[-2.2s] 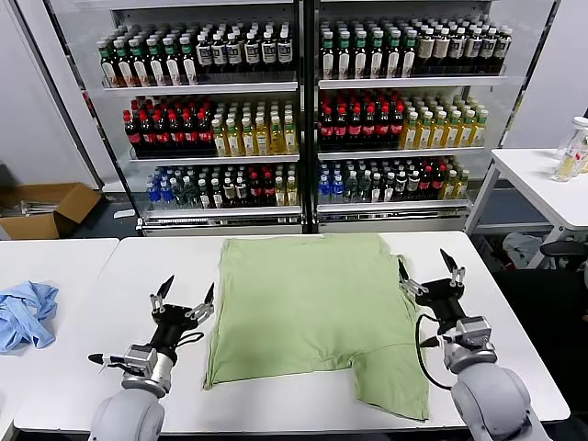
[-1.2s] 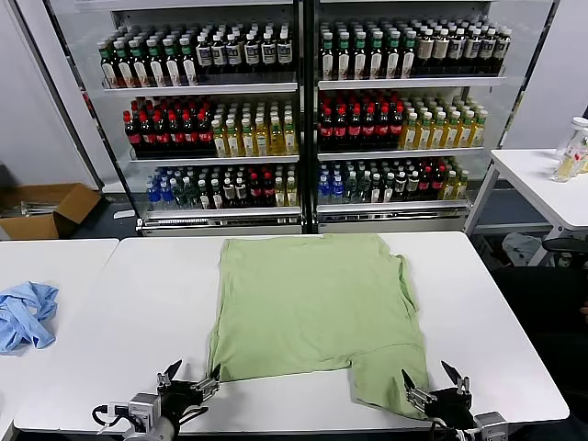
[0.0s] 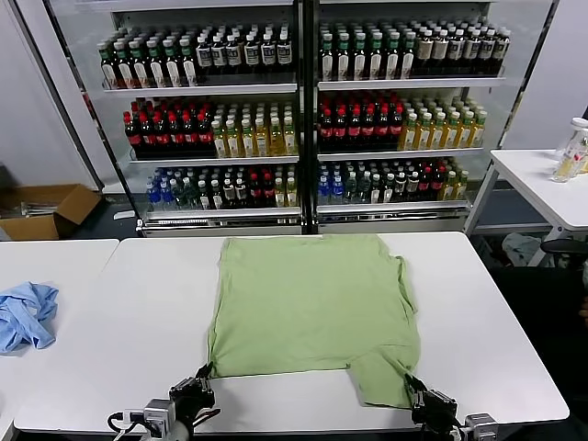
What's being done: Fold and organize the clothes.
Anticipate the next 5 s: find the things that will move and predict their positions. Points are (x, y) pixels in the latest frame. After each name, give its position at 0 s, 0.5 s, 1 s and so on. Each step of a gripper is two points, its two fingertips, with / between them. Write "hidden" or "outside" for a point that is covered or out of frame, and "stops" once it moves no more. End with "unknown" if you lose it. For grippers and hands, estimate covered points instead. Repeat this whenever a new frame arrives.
green shirt: (316, 311) (313, 318) (305, 330) (303, 321) (303, 308) (303, 305) (303, 304) (303, 304) (303, 304) (302, 309) (299, 330)
robot's left gripper: (211, 368)/(213, 368) (200, 374)/(202, 375) (178, 393)/(180, 393) (181, 347)/(183, 347) (199, 315)/(201, 315) (200, 305)/(205, 305) (175, 304)/(201, 302) (186, 330)/(220, 329) (197, 337)/(213, 337) (202, 342)/(204, 342) (189, 367)/(191, 367)
robot's right gripper: (409, 378)/(406, 379) (412, 385)/(409, 386) (408, 390)/(405, 390) (404, 345)/(402, 345) (398, 321)/(395, 321) (394, 317)/(387, 317) (415, 323)/(386, 326) (417, 337)/(383, 340) (403, 344)/(389, 345) (400, 350)/(397, 350) (402, 369)/(399, 369)

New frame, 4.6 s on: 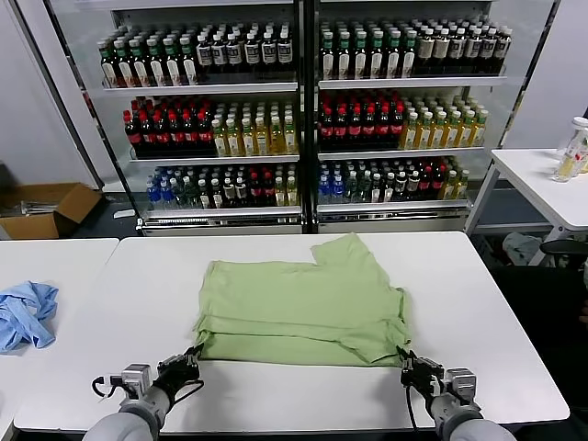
green shirt: (302, 311) (298, 335) (298, 344) stops
robot's left gripper: (201, 345)/(203, 345) (186, 375)/(189, 375) (169, 378)/(186, 379) (156, 330)/(196, 334) (175, 299)/(210, 303) (171, 292)/(202, 294) (171, 286)/(201, 289) (180, 285)/(210, 288) (190, 288)/(207, 290) (201, 289)/(203, 289) (192, 285)/(193, 285)
robot's right gripper: (402, 351)/(399, 351) (402, 371)/(399, 372) (420, 365)/(400, 369) (435, 311)/(395, 318) (398, 264)/(364, 267) (376, 250)/(346, 251) (360, 252)/(332, 254) (355, 254)/(327, 255) (350, 259)/(333, 260) (344, 256)/(341, 256) (362, 250)/(360, 250)

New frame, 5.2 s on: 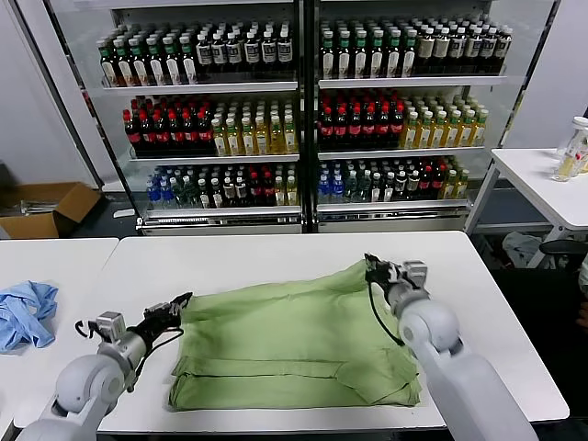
green shirt: (297, 345) (297, 356) (296, 362) (294, 364) (293, 365) (293, 365) (288, 365) (271, 364) (209, 361) (196, 360) (221, 359)
robot's left gripper: (191, 293)/(193, 293) (189, 317)/(190, 318) (189, 330)/(190, 330) (188, 338)/(190, 338) (173, 328)/(189, 330) (169, 347)/(205, 344) (180, 358)/(199, 355) (180, 354)/(182, 353) (80, 329)/(83, 329) (129, 320)/(132, 319) (224, 327)/(226, 326)
robot's right gripper: (370, 262)/(368, 262) (380, 288)/(377, 289) (391, 309)/(389, 309) (392, 336)/(389, 337) (408, 334)/(390, 337) (422, 332)/(382, 339) (422, 331)/(381, 339) (421, 330)/(380, 338) (422, 324)/(381, 332) (429, 322)/(387, 329) (431, 322)/(389, 329)

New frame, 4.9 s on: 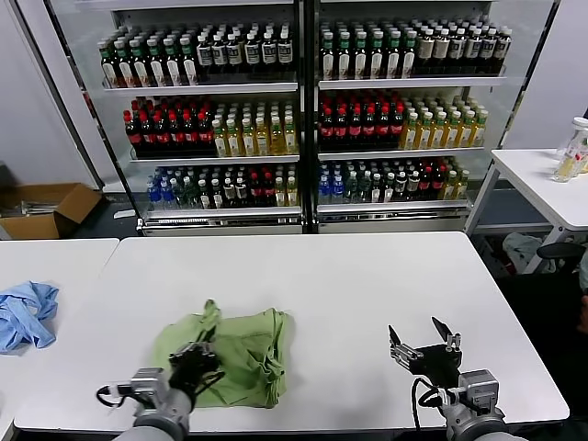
green shirt: (220, 359) (222, 360) (222, 360) (222, 360) (222, 360) (184, 355) (137, 349) (107, 349) (213, 347) (241, 341) (250, 341)
robot's left gripper: (212, 326)/(215, 326) (251, 324)/(260, 324) (218, 311)/(250, 311) (155, 341)/(193, 338) (158, 352)/(186, 347) (173, 352)/(179, 351) (100, 326)/(102, 325) (95, 303)/(98, 302) (251, 317)/(253, 316) (283, 296)/(288, 295) (252, 288)/(280, 290)
robot's right gripper: (431, 322)/(389, 329) (431, 321)/(389, 328) (423, 316)/(381, 324) (421, 316)/(380, 324) (422, 314)/(381, 322) (424, 313)/(383, 321) (423, 308)/(382, 316) (428, 306)/(386, 314) (431, 305)/(389, 312) (433, 302)/(390, 309) (400, 298)/(361, 306)

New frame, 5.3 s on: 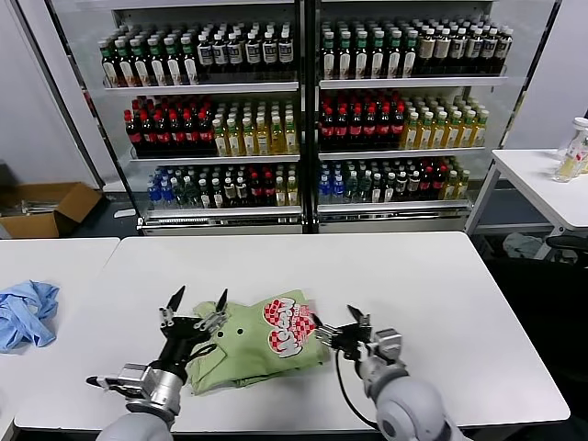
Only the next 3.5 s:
green shirt: (255, 342) (255, 342) (266, 339) (294, 333) (318, 331) stops
robot's left gripper: (191, 286)/(230, 288) (161, 284)/(203, 286) (150, 284)/(193, 286) (146, 275)/(190, 279) (152, 270)/(195, 276) (151, 264)/(195, 272) (149, 258)/(193, 266) (148, 250)/(190, 259)
robot's right gripper: (349, 309)/(314, 317) (320, 322)/(292, 328) (302, 328)/(294, 330) (340, 308)/(337, 308) (384, 307)/(369, 310) (442, 263)/(404, 269) (464, 249)/(423, 255) (468, 242)/(428, 250)

